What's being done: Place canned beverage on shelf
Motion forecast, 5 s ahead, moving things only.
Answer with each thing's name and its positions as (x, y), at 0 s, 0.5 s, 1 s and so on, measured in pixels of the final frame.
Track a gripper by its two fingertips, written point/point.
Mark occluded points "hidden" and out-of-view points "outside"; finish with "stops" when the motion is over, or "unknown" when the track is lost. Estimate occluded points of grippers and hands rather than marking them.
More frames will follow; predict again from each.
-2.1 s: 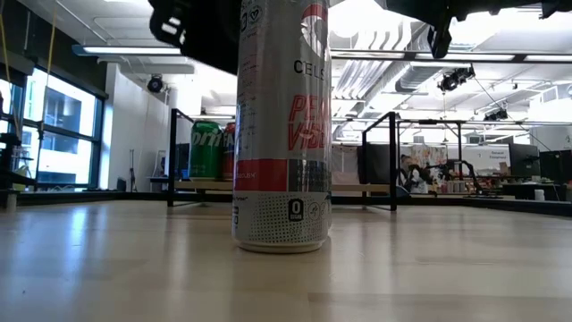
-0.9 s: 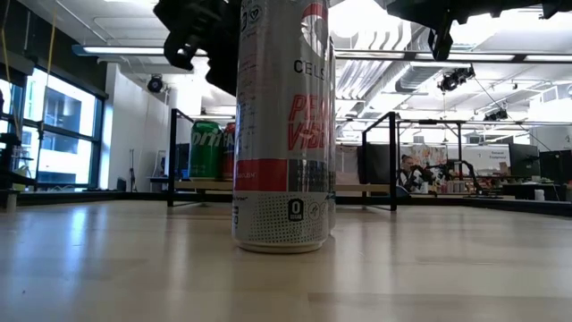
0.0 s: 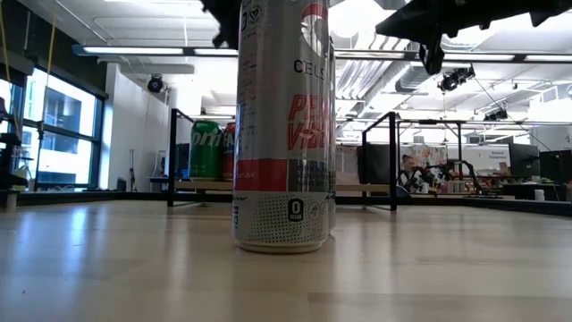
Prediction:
robot's left gripper: (264, 60)/(272, 55) (263, 111)/(273, 109) (267, 114)/(278, 113) (264, 123)/(277, 122) (264, 124)/(277, 123) (262, 125)/(276, 124) (262, 126)/(277, 125) (259, 125)/(280, 124) (259, 119)/(280, 116) (256, 53)/(276, 34) (227, 13)/outside
robot's right gripper: (376, 30)/(376, 30) (373, 20)/(373, 20) (373, 20)/(373, 20) (373, 20)/(373, 20) (373, 20)/(373, 20) (373, 20)/(373, 20) (373, 20)/(373, 20) (373, 20)/(373, 20) (373, 20)/(373, 20) (373, 19)/(373, 19) outside

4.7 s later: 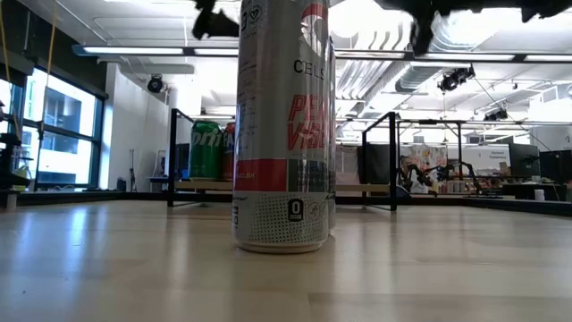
robot's left gripper: (250, 37)/(268, 10) outside outside outside outside outside outside outside outside outside outside
robot's right gripper: outside (311, 29)/(311, 29) (284, 102)/(284, 102) (274, 145)/(274, 145) (274, 146)/(274, 146) (275, 150)/(275, 150) (272, 149)/(272, 149) (272, 149)/(272, 149) (291, 112)/(291, 112) (352, 80)/(352, 80) outside

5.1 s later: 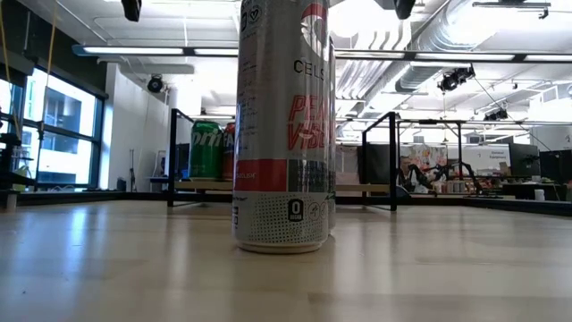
robot's right gripper: outside outside outside outside outside outside outside outside outside outside outside/(280, 28)

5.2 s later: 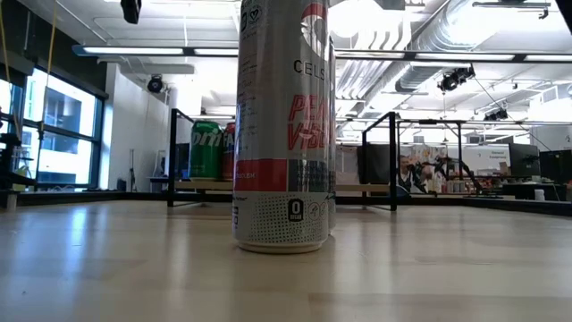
silver Celsius can: (304, 137) (304, 137) (304, 137) (303, 137) (303, 137) (303, 137) (303, 137) (303, 137) (302, 137) (316, 134) (393, 123)
robot's right gripper: outside/(281, 37) (341, 42)/(277, 69) (343, 52)/(279, 75) (339, 45)/(279, 69) (336, 69)/(278, 89) (333, 62)/(271, 82) (341, 64)/(276, 86) (338, 71)/(273, 92) (326, 77)/(280, 91) (340, 77)/(292, 92) (382, 75)/(350, 94)

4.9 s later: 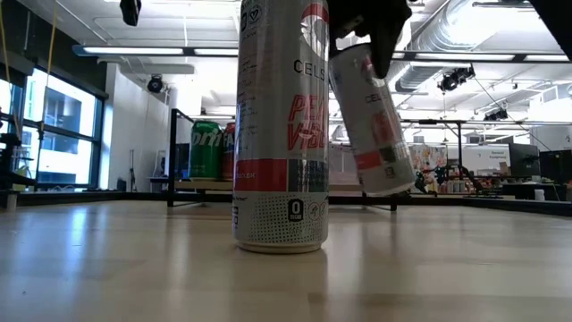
silver Celsius can: (371, 121) (483, 130) (367, 73) (337, 28) (321, 4) (325, 9) hidden hidden hidden hidden hidden
robot's right gripper: (381, 76)/(346, 94) (480, 86)/(443, 107) (389, 28)/(385, 55) outside outside (336, 18)/(346, 27) (311, 91)/(315, 95) (312, 119)/(317, 123) stops

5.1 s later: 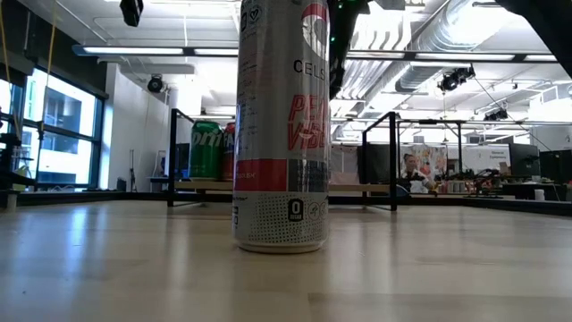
robot's right gripper: (310, 111)/(318, 116) (342, 73)/(344, 91) (366, 41)/(373, 71) outside/(338, 4) (329, 7)/(344, 41) (346, 118)/(347, 118) (338, 142)/(338, 142) (326, 139)/(326, 139) stops

